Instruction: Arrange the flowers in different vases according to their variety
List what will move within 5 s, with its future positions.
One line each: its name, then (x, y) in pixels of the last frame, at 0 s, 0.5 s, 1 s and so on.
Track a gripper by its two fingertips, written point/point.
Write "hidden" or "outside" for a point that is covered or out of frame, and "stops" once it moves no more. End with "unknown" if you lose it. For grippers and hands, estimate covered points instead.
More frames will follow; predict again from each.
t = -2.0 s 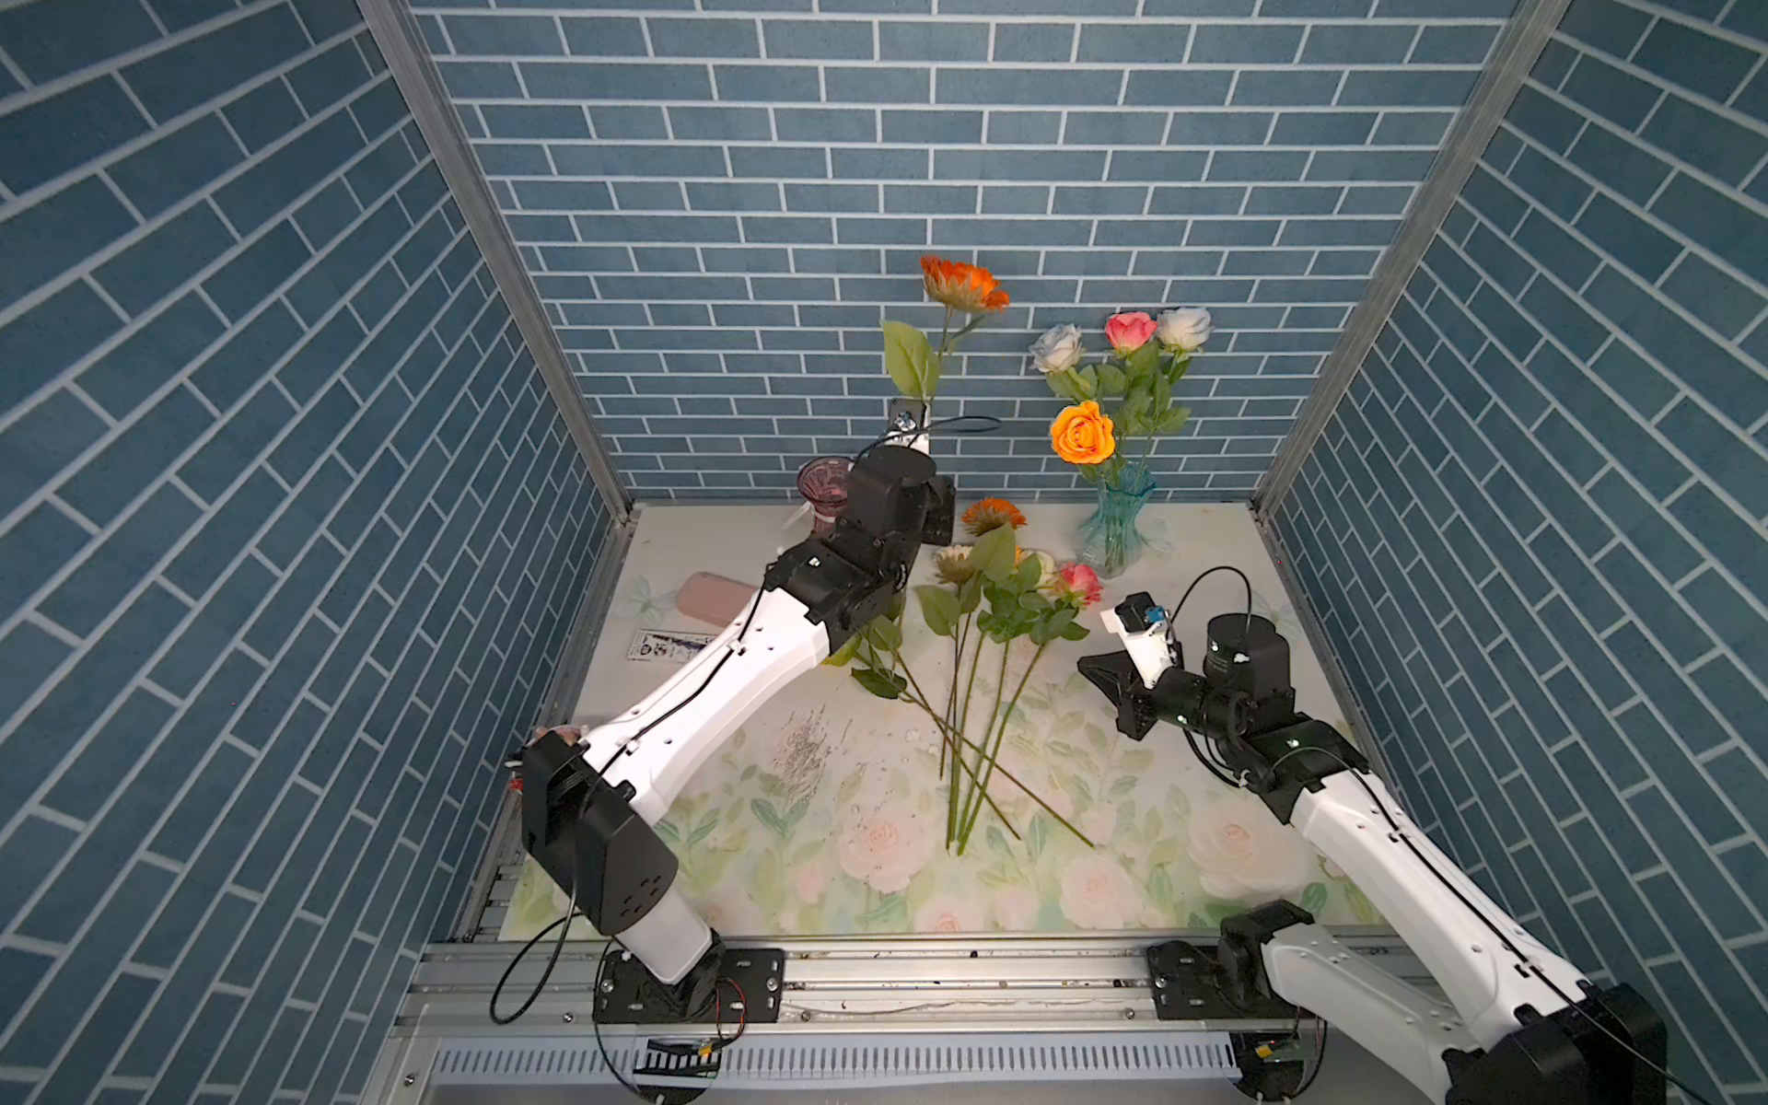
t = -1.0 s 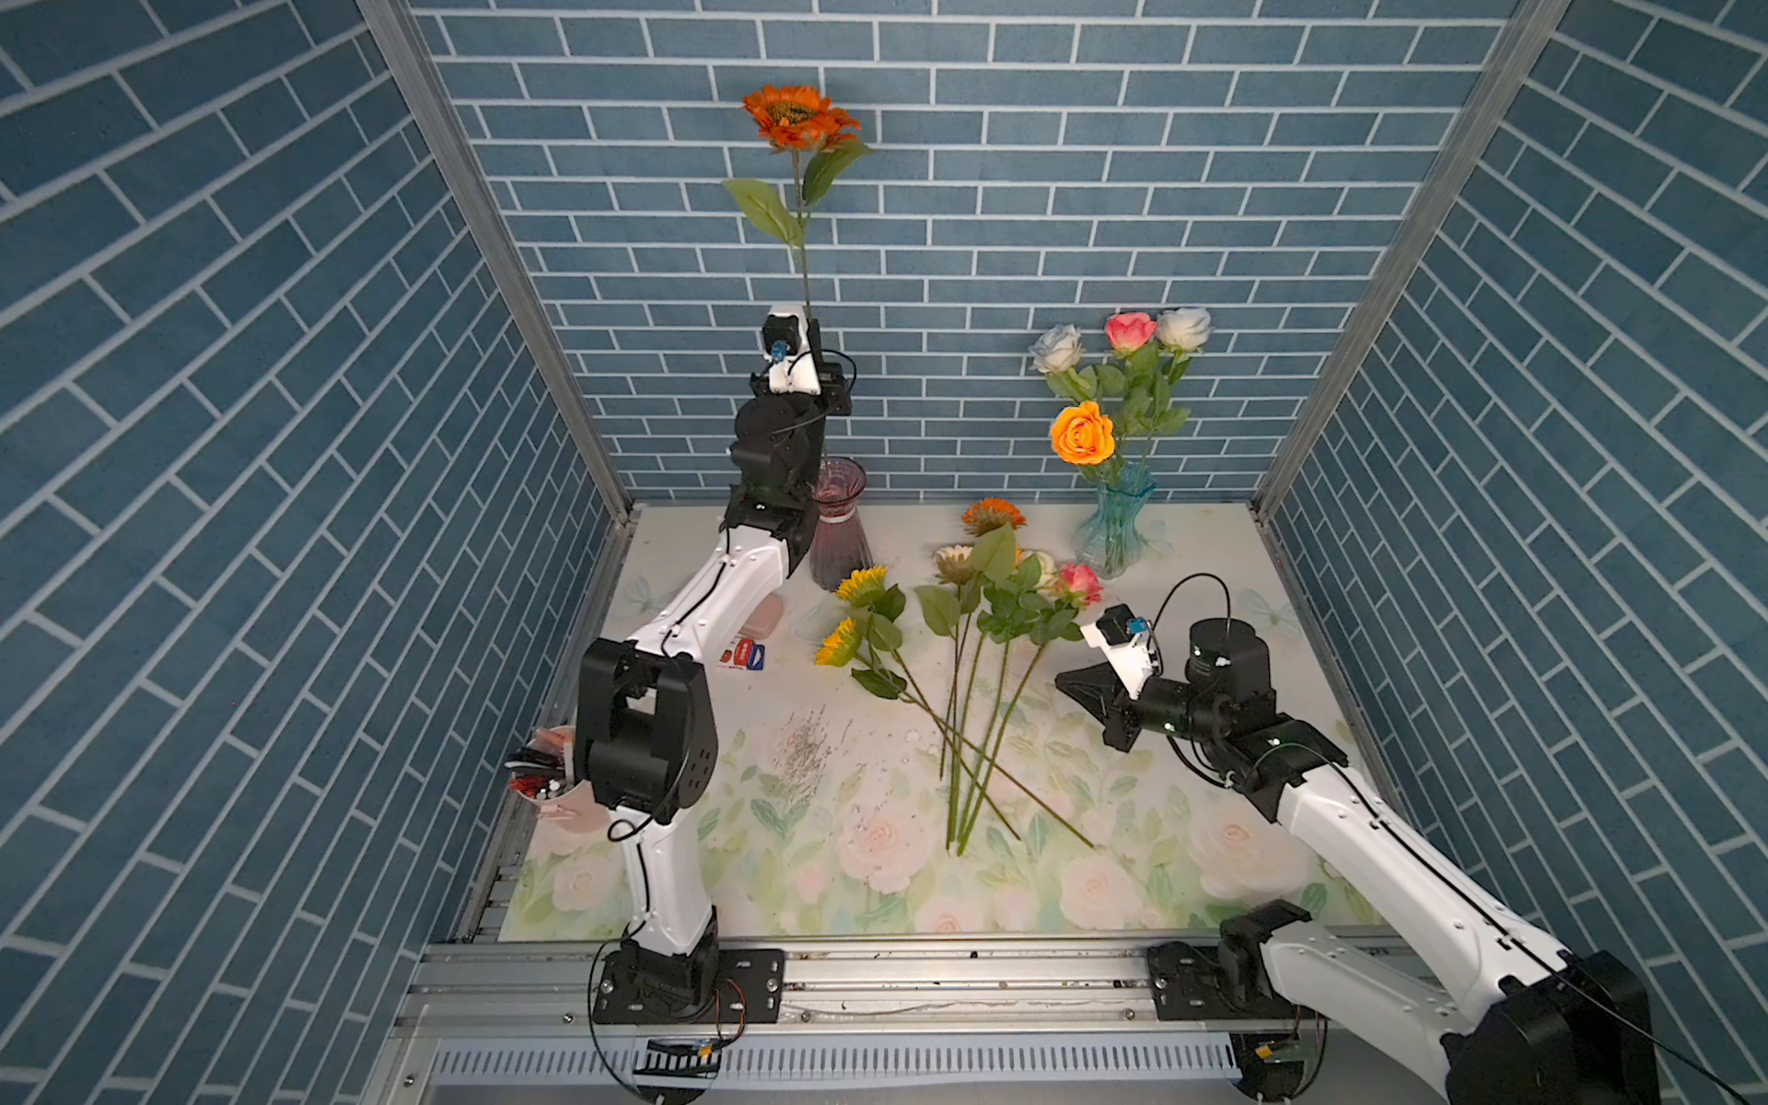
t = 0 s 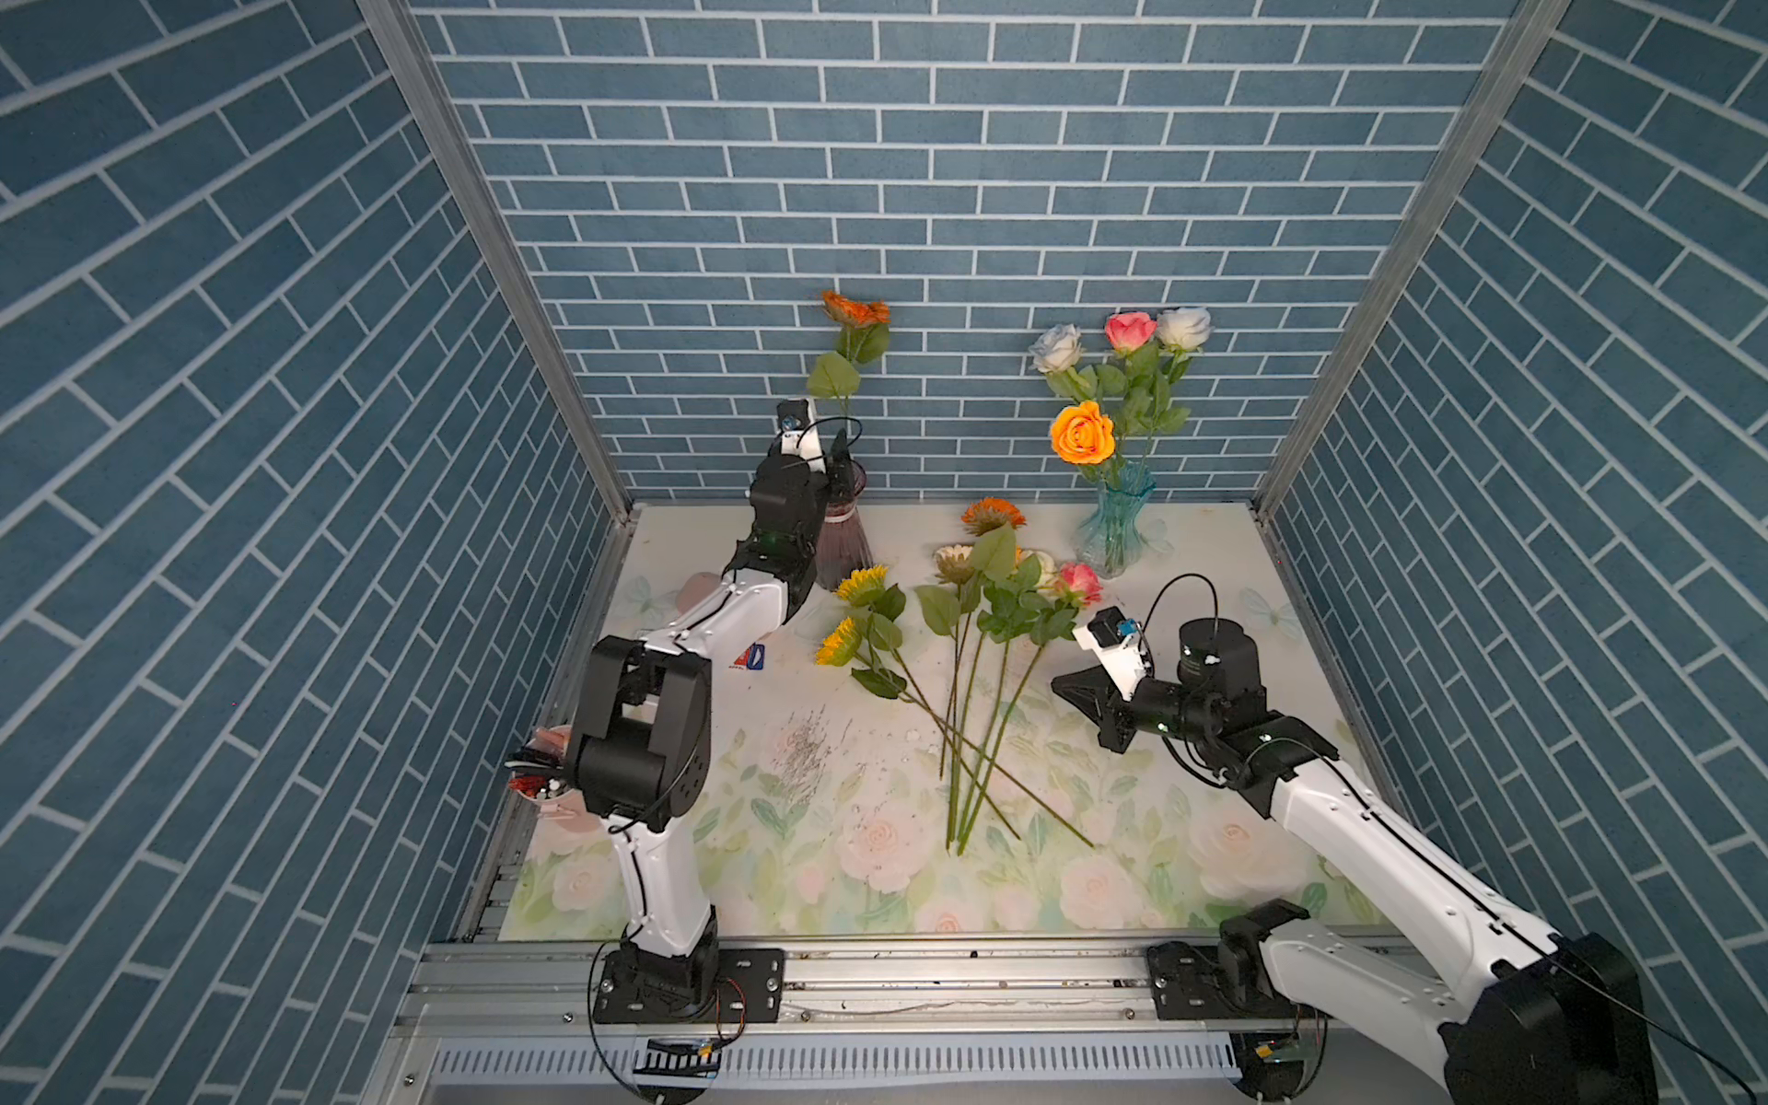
orange gerbera: (975, 652) (975, 652) (975, 652) (975, 652) (975, 652) (969, 644) (961, 628) (963, 563) (914, 420) (853, 350) (795, 282)
left gripper: (821, 450)/(843, 450) (878, 519)/(917, 522) (962, 607)/(995, 612) (971, 625)/(1000, 631) (967, 621)/(992, 627) (966, 628)/(982, 632) (964, 620)/(972, 623) (960, 559)/(968, 560) (903, 450)/(912, 450) (849, 392)/(857, 392) (798, 334)/(806, 334)
right gripper: (1050, 685)/(1052, 680) (1063, 685)/(1066, 680) (1083, 686)/(1087, 681) (1094, 691)/(1100, 685) (1094, 696)/(1100, 691) (1094, 696)/(1100, 691) (1094, 696)/(1099, 691) (1092, 698)/(1097, 693) (1083, 693)/(1088, 688) stops

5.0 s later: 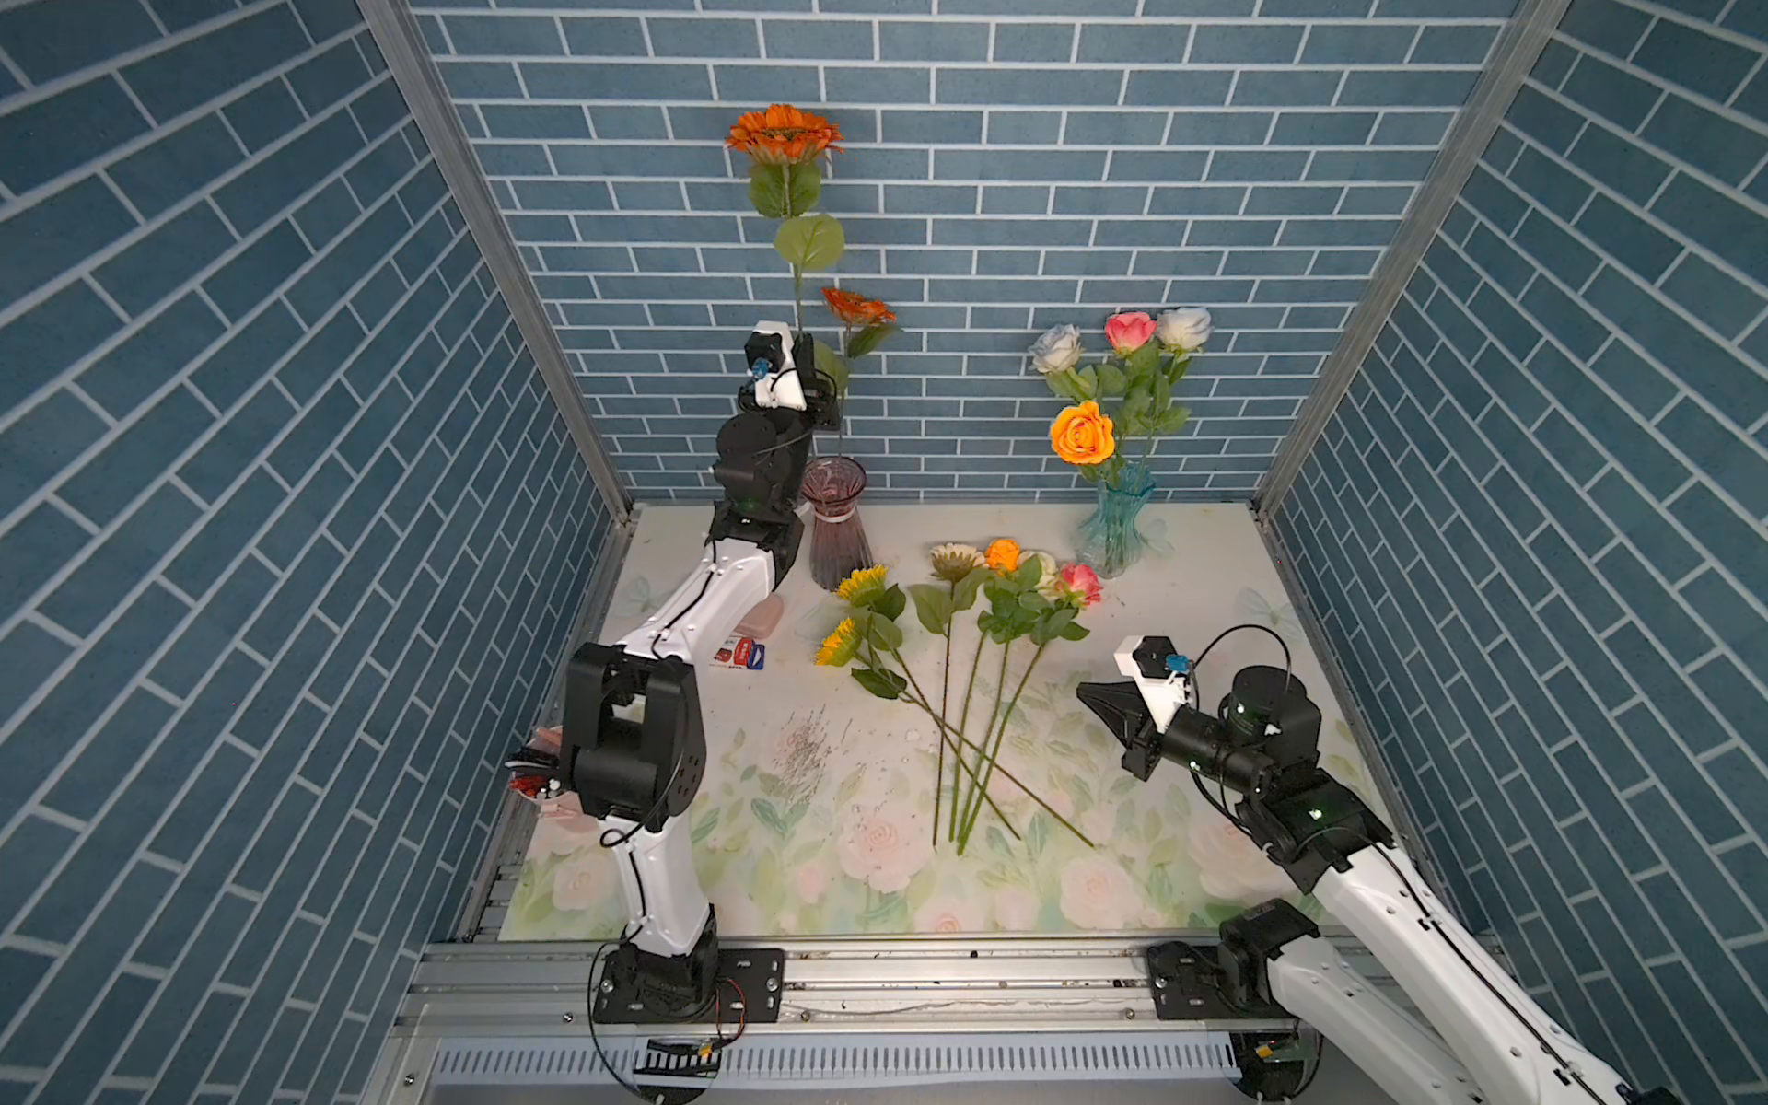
orange gerbera: (796, 285) (783, 246) (810, 346) (810, 398) (809, 417) stops
cream gerbera: (945, 680) (945, 680) (945, 680) (945, 680) (945, 680) (945, 680) (945, 680) (933, 665) (927, 597) (895, 458) (789, 293)
left gripper: (798, 337)/(807, 337) (788, 288)/(796, 288) (811, 375)/(819, 375) (808, 424)/(836, 424) (862, 481)/(909, 486) (934, 608)/(970, 613) (937, 638)/(961, 641) (933, 635)/(941, 638) (927, 573)/(935, 576) (885, 477)/(893, 477) (789, 328)/(797, 328)

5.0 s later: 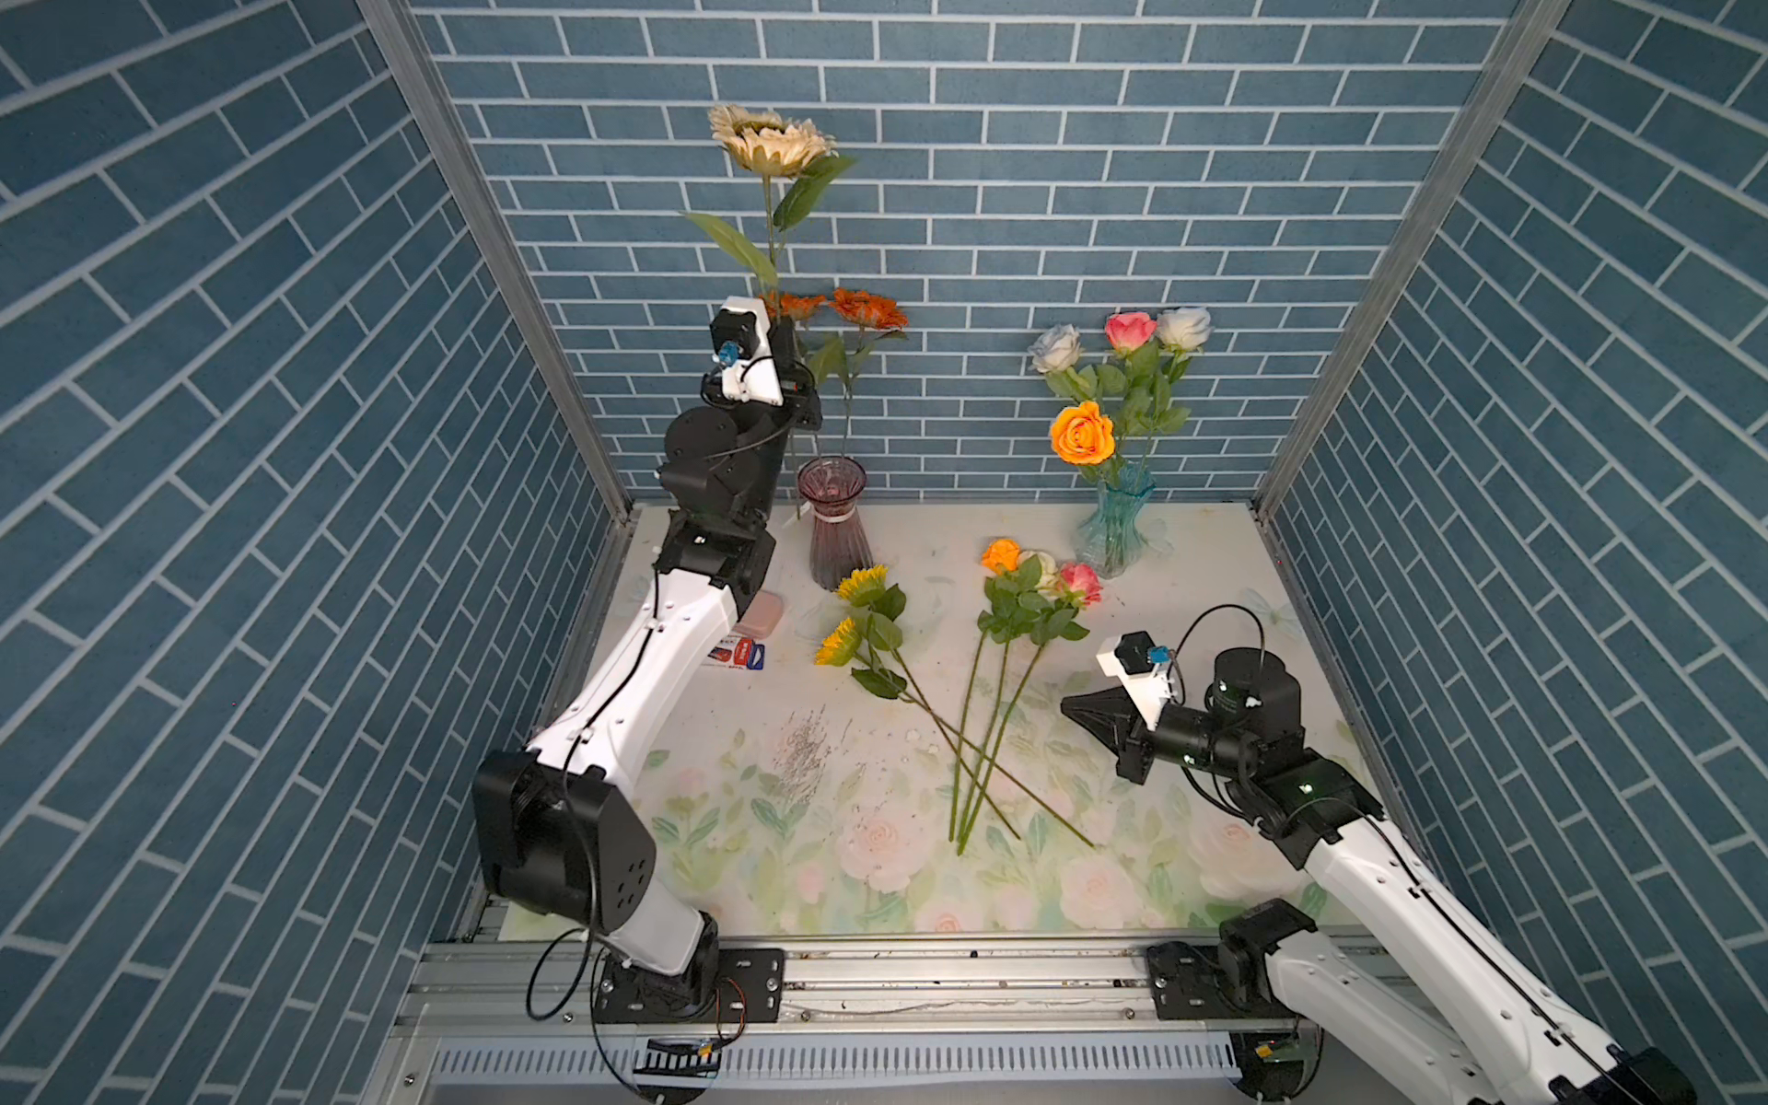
cream gerbera: (782, 282) (751, 273) (766, 349) (776, 392) (774, 434) (760, 448) stops
left gripper: (782, 318)/(790, 318) (763, 290)/(771, 290) (766, 353)/(774, 352) (776, 404)/(790, 403) (782, 453)/(809, 455) (784, 509)/(831, 514) (868, 617)/(911, 623) (892, 628)/(933, 633) (928, 640)/(961, 645) (962, 664)/(992, 669) (969, 673)/(997, 678)
right gripper: (1061, 704)/(1064, 699) (1055, 707)/(1058, 702) (1058, 715)/(1061, 710) (1062, 715)/(1064, 710) (1063, 715)/(1066, 710) (1064, 715)/(1066, 710) (1061, 715)/(1064, 710) (1022, 714)/(1025, 708) (1032, 688)/(1038, 683) (1092, 696)/(1097, 691) (1101, 701)/(1107, 696)

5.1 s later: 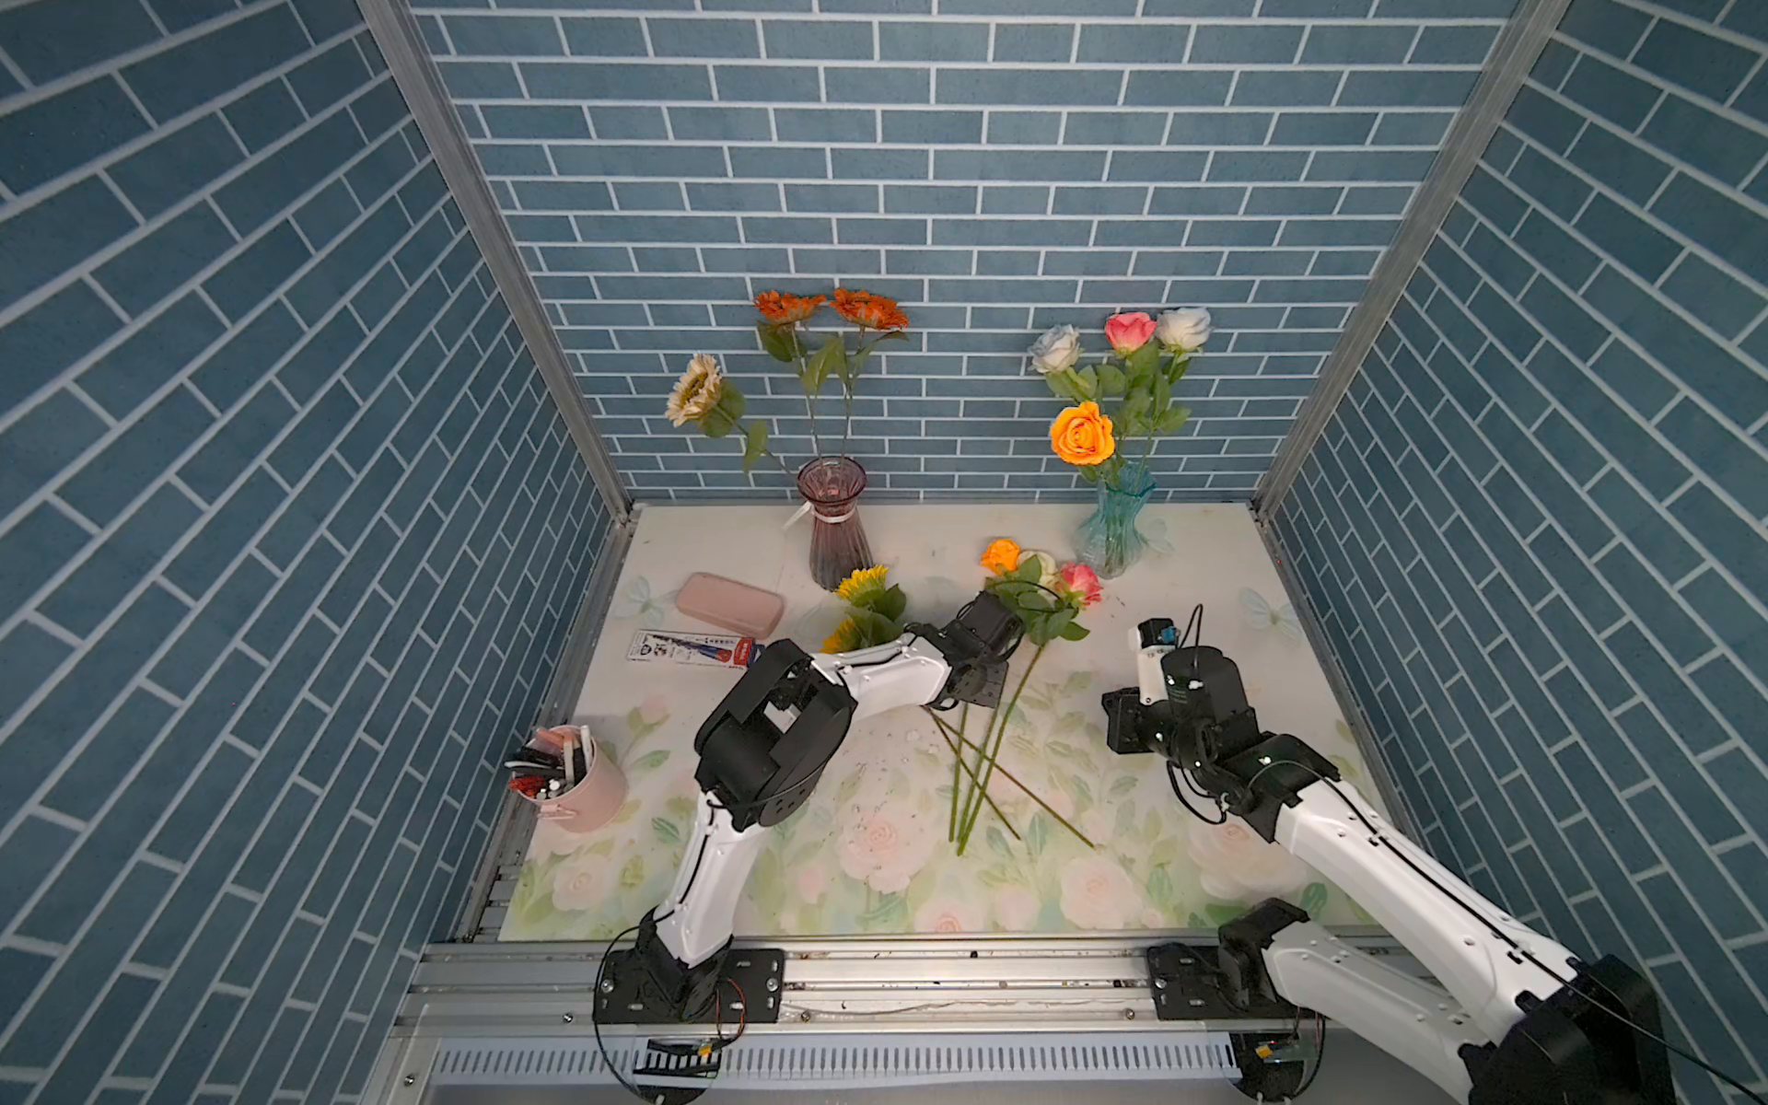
cream rose: (1000, 685) (988, 678) (989, 649) (989, 632) (975, 617) (981, 504) (1120, 348) (1208, 372) (1272, 399) (1242, 427) (1228, 409)
orange rose: (989, 680) (1002, 678) (1016, 648) (1026, 665) (1019, 721) stops
left gripper: (970, 674)/(997, 680) (978, 667)/(987, 669) (984, 638)/(992, 641) (992, 623)/(1000, 626) (979, 616)/(987, 619) (950, 536)/(959, 539) (1057, 434)/(1065, 437) (1150, 422)/(1156, 426) (1216, 412)/(1222, 418) (1181, 417)/(1189, 423) (1172, 432)/(1178, 438)
right gripper: (1102, 702)/(1108, 696) (1107, 699)/(1113, 693) (1127, 693)/(1132, 688) (1143, 690)/(1149, 685) (1146, 693)/(1152, 688) (1150, 691)/(1156, 686) (1166, 682)/(1171, 677) (1166, 682)/(1171, 677) (1166, 683)/(1172, 678) (1176, 673)/(1190, 665) (1219, 576)/(1265, 552)

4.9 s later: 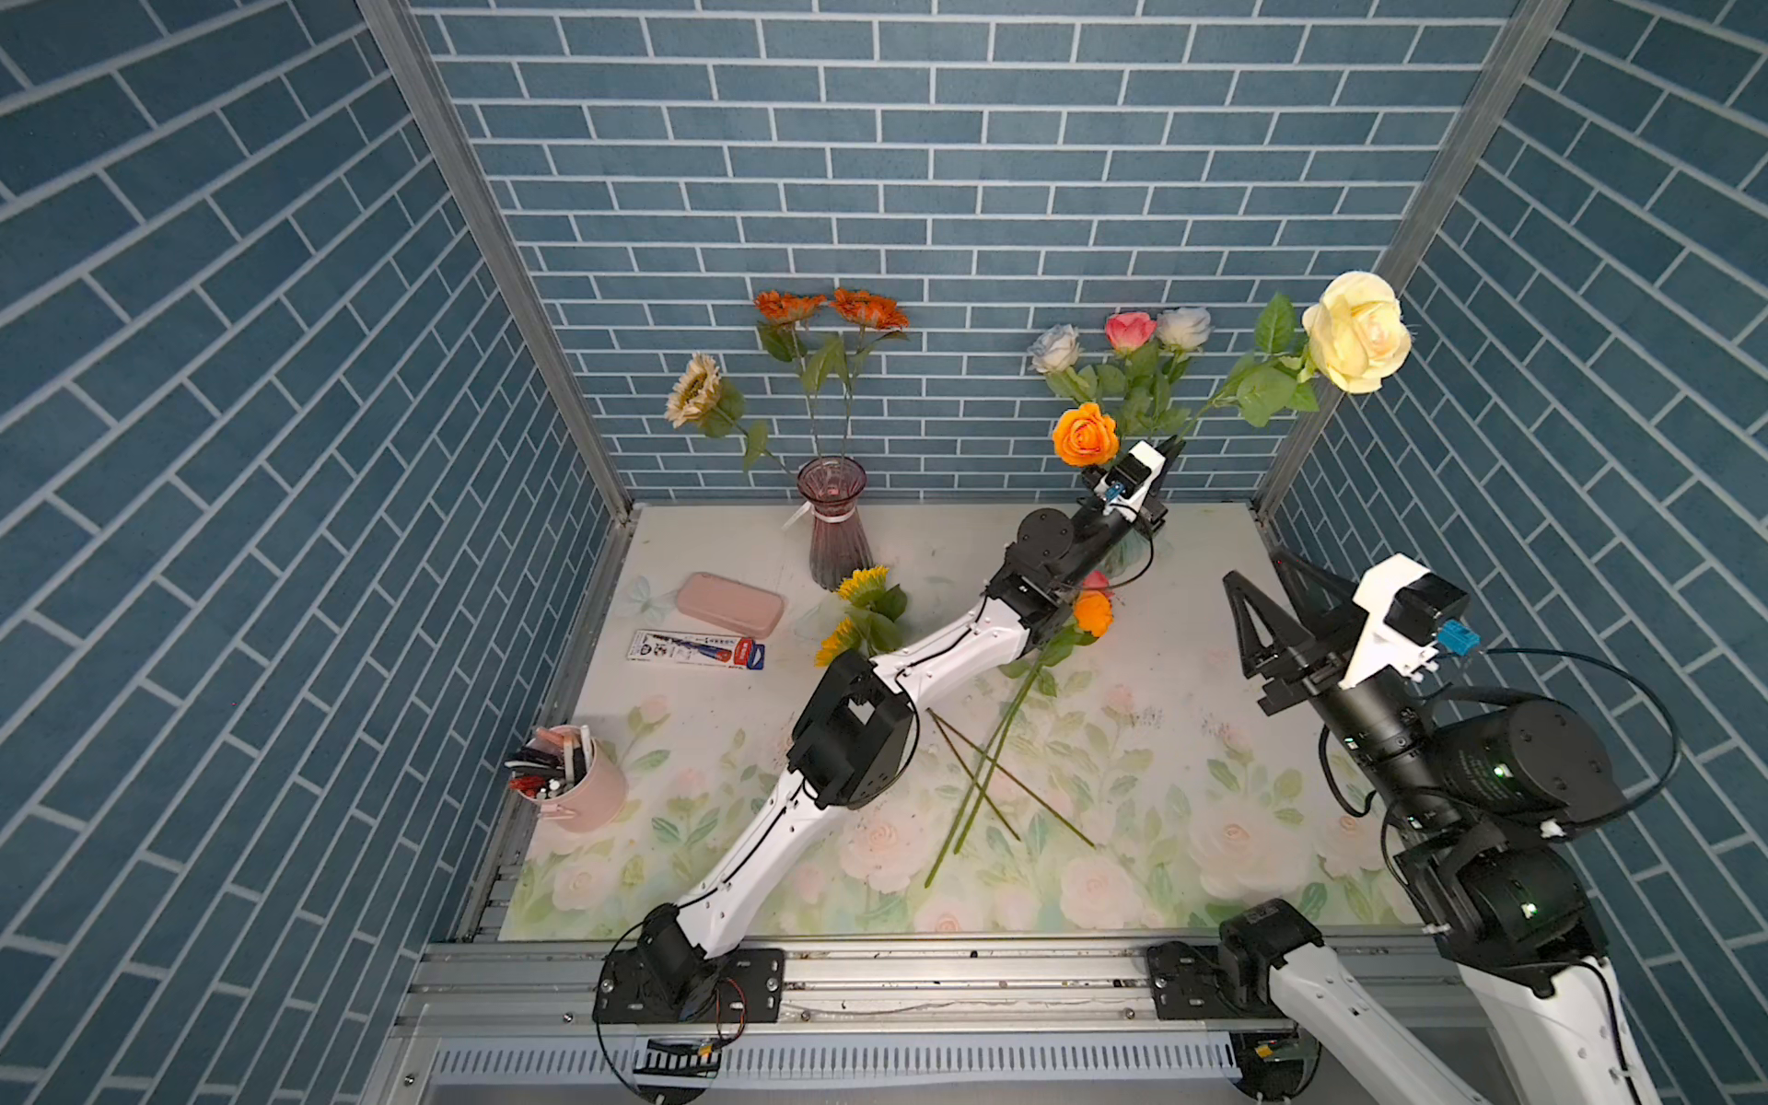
cream rose: (1232, 420) (1203, 385) (1191, 449) (1193, 456) (1214, 478) (1218, 484) (1206, 498) (1211, 439) (1293, 312) (1259, 310) (1211, 366)
left gripper: (1174, 436)/(1180, 442) (1152, 438)/(1160, 444) (1130, 516)/(1135, 522) (1130, 536)/(1133, 541) (1139, 558)/(1142, 565) (1143, 558)/(1150, 574) (1141, 551)/(1157, 584) (1074, 551)/(1144, 625) (904, 567)/(988, 638) (838, 577)/(932, 633) (857, 575)/(947, 633)
right gripper: (1226, 575)/(1273, 552) (1178, 576)/(1221, 543) (1163, 566)/(1201, 534) (1155, 566)/(1188, 536) (1147, 553)/(1173, 528) (1143, 546)/(1163, 529) (1141, 544)/(1151, 538) (1167, 485)/(1175, 480) (1260, 354)/(1269, 351) (1227, 318)/(1235, 315) (1191, 369)/(1200, 366)

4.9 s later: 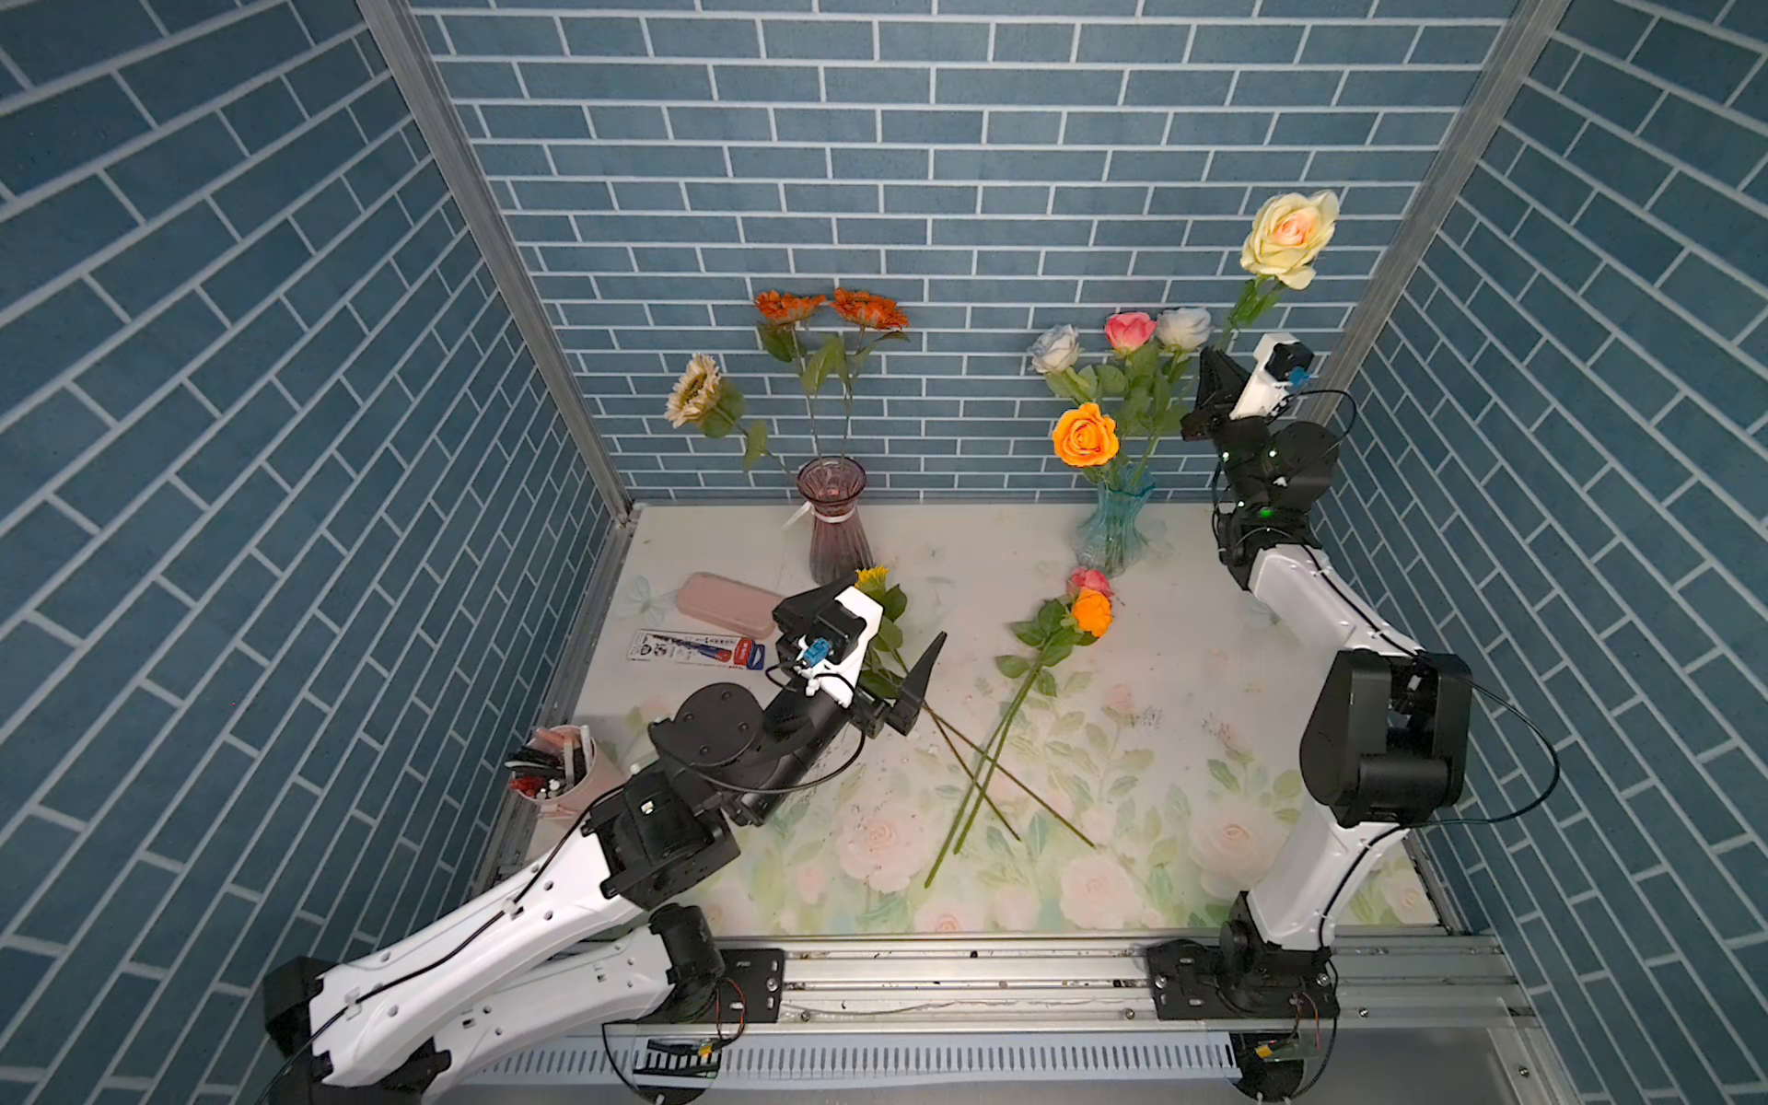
cream rose: (1224, 351) (1177, 406) stops
left gripper: (854, 577)/(945, 633) (865, 569)/(953, 633) (872, 564)/(960, 628) (880, 564)/(966, 629) (868, 566)/(958, 625) (840, 579)/(937, 638) (824, 590)/(922, 654) (850, 600)/(939, 669) (863, 604)/(947, 675) (867, 609)/(947, 683) (865, 617)/(941, 691)
right gripper: (1202, 351)/(1210, 348) (1163, 420)/(1171, 417) (1142, 459)/(1157, 454) (1132, 491)/(1159, 486) (1070, 575)/(1101, 567) (1005, 664)/(1032, 652) (985, 703)/(1008, 691) (994, 712)/(1016, 703) stops

